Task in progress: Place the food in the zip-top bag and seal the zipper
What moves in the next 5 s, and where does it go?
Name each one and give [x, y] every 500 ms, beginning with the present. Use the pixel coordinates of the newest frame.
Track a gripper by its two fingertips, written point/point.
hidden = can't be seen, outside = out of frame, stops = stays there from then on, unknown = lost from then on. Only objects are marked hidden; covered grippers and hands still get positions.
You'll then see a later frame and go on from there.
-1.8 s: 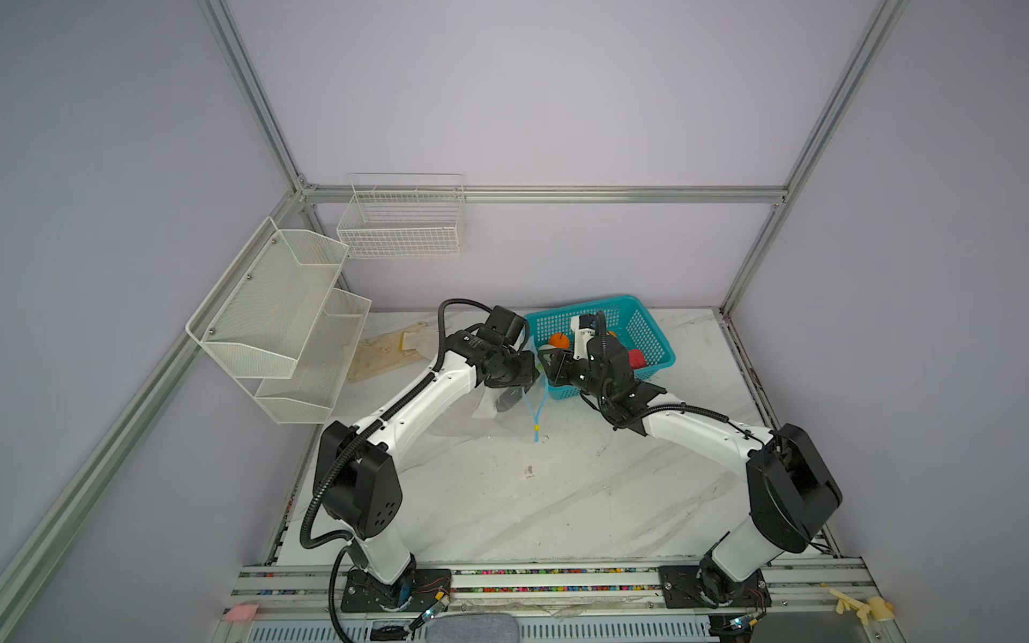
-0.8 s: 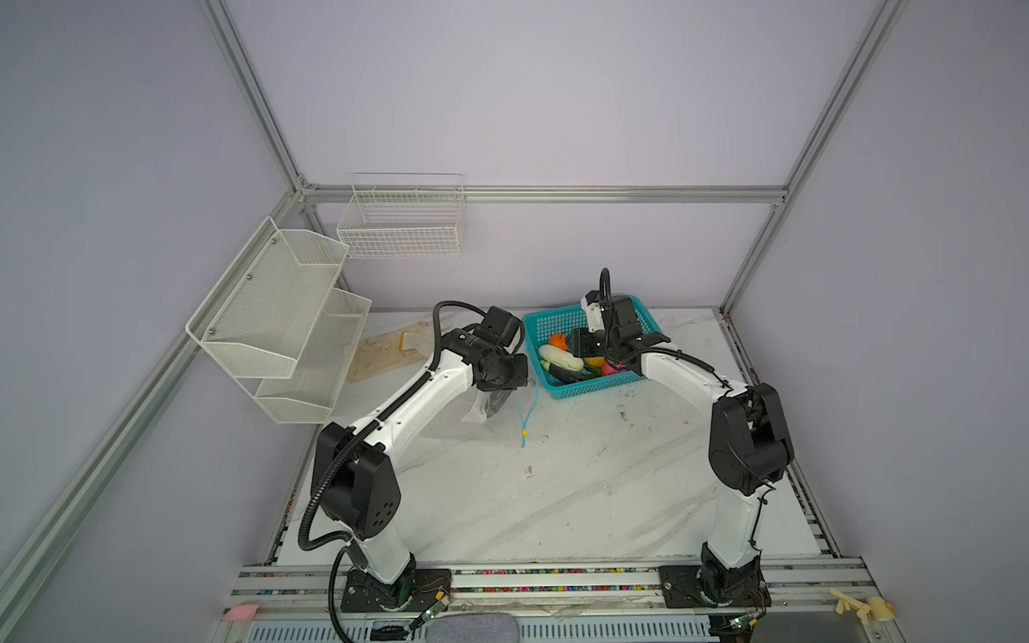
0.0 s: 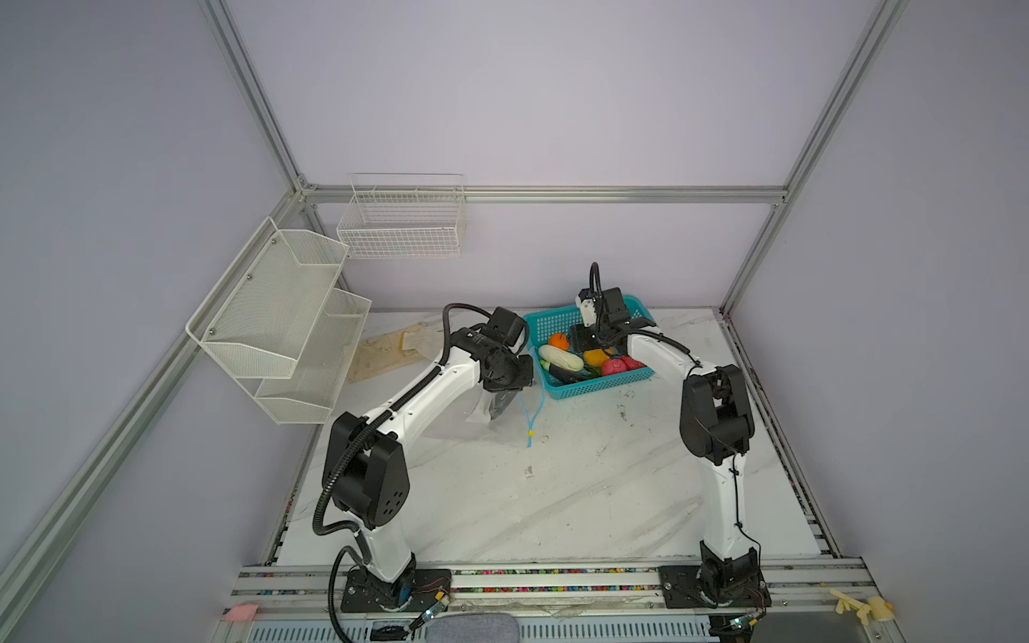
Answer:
round orange fruit: [559, 342] [559, 342] [559, 342] [561, 342] [562, 339] [564, 332] [563, 333] [550, 354] [537, 371] [534, 377] [525, 382]
robot's right gripper: [568, 338]/[584, 335] [556, 331]/[566, 330] [555, 331]/[560, 331] [556, 327]/[557, 327] [560, 322]/[561, 322] [568, 299]/[568, 300] [573, 315]/[574, 315] [559, 333]/[559, 333] [544, 347]/[544, 347] [542, 355]/[542, 355] [529, 359]/[529, 360]

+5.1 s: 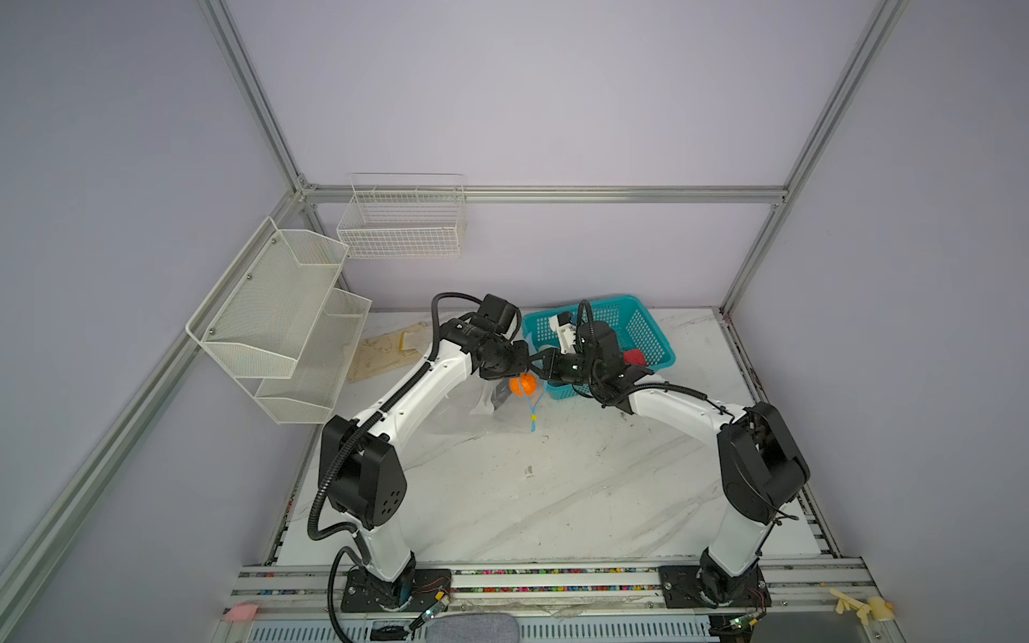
round orange fruit: [523, 383] [500, 399] stops
robot's right gripper: [525, 361]/[526, 361] [520, 356]/[528, 357] [566, 317]/[578, 318] [592, 340]/[614, 337] [590, 344]/[615, 340] [586, 355]/[614, 349] [582, 356]/[611, 349] [580, 354]/[609, 348] [581, 352]/[607, 347] [582, 347]/[608, 343] [584, 340]/[610, 336]

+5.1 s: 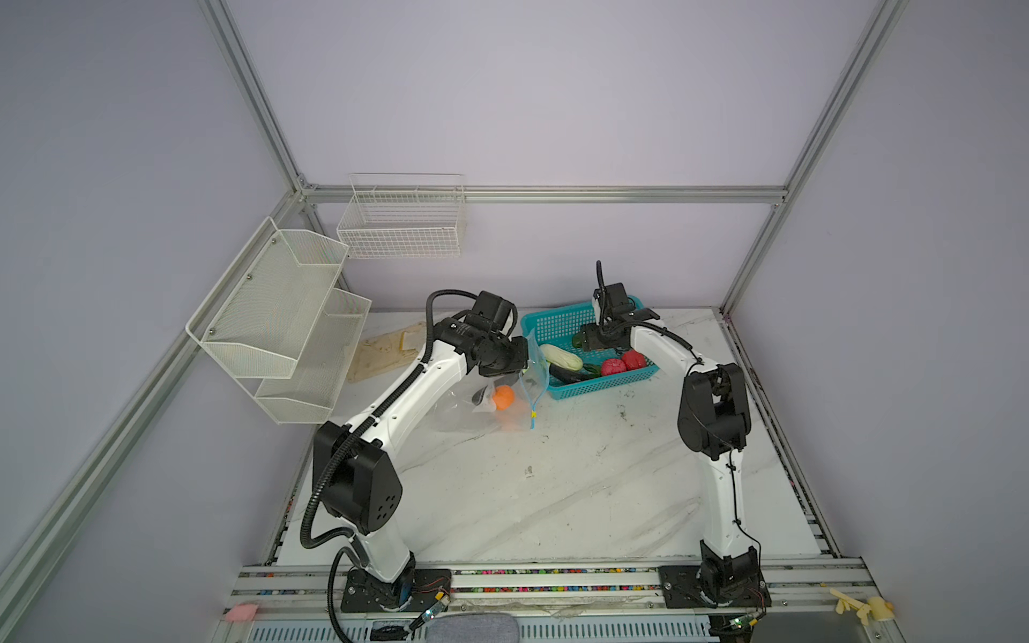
dark eggplant: [487, 389] [486, 391] [483, 393] [479, 400] [475, 406] [474, 409] stops
yellow mango: [592, 342] [595, 333] [575, 334] [554, 344] [543, 354] [540, 361] [539, 369] [536, 373] [509, 398] stops
robot's right gripper: [584, 340]/[610, 336] [585, 329]/[610, 326] [569, 329]/[591, 326] [544, 344]/[560, 342] [533, 352]/[546, 350] [531, 358]/[545, 356] [531, 367]/[547, 364] [527, 370]/[546, 365] [527, 370]/[547, 365] [532, 346]/[555, 341] [570, 322]/[595, 320]

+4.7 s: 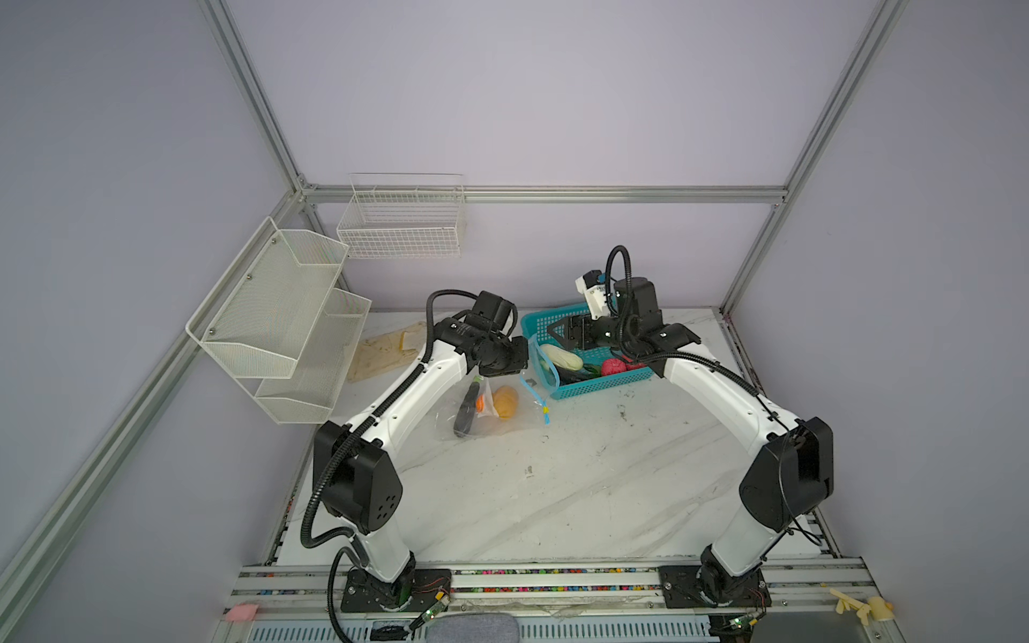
pink peach: [613, 368] [612, 368] [611, 368] [610, 368] [609, 368] [608, 368] [608, 362] [606, 356] [594, 360] [578, 362] [562, 362]
robot's right gripper: [549, 329]/[573, 324] [578, 334]/[603, 333] [594, 353]/[621, 350] [597, 361]/[624, 358] [597, 371]/[623, 368] [598, 367]/[620, 364] [597, 358]/[619, 356] [591, 346]/[613, 345] [581, 350]/[602, 350] [566, 351]/[585, 350] [545, 355]/[563, 352]

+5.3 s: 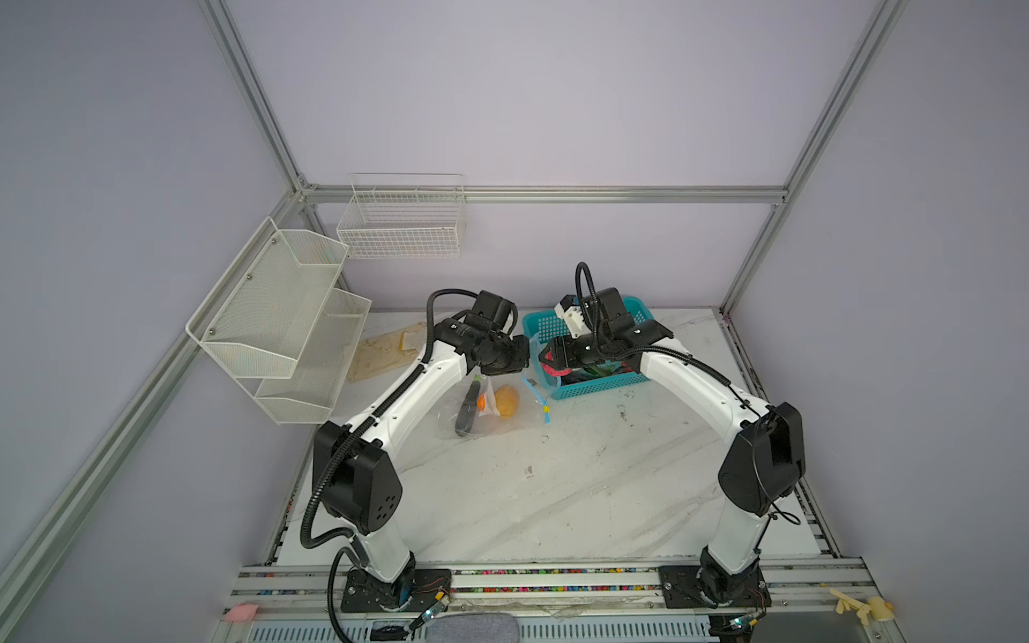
pink peach: [555, 363] [553, 365] [550, 368] [550, 369] [528, 387] [523, 392] stops
robot's right gripper: [540, 358]/[559, 355] [537, 359]/[555, 357] [534, 363]/[553, 360] [533, 363]/[553, 360] [532, 362]/[553, 359] [536, 350]/[559, 347] [581, 330]/[608, 328] [614, 350]/[640, 348] [622, 357]/[651, 355] stops

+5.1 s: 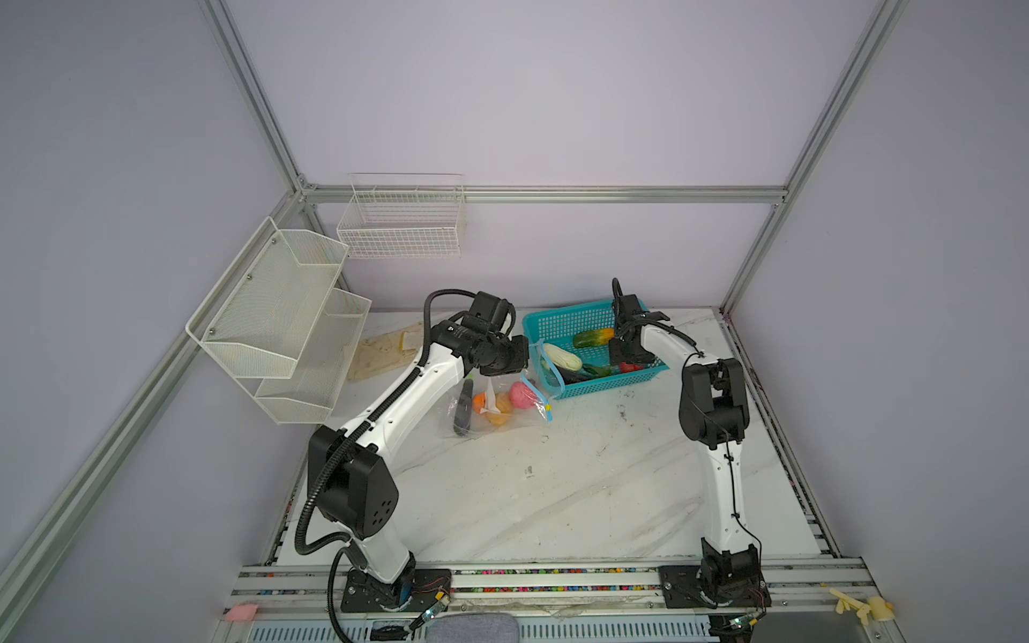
red bell pepper: [630, 363] [630, 363] [630, 363] [630, 363] [629, 362] [629, 358] [626, 345] [591, 345] [567, 346] [555, 350] [547, 354]
robot's right gripper: [618, 359]/[642, 357] [618, 359]/[640, 358] [618, 359]/[640, 358] [618, 359]/[639, 358] [617, 356]/[638, 355] [616, 350]/[637, 349] [613, 333]/[635, 334] [580, 333]/[601, 334] [555, 334]/[573, 335] [541, 339]/[558, 339] [536, 344]/[552, 343]

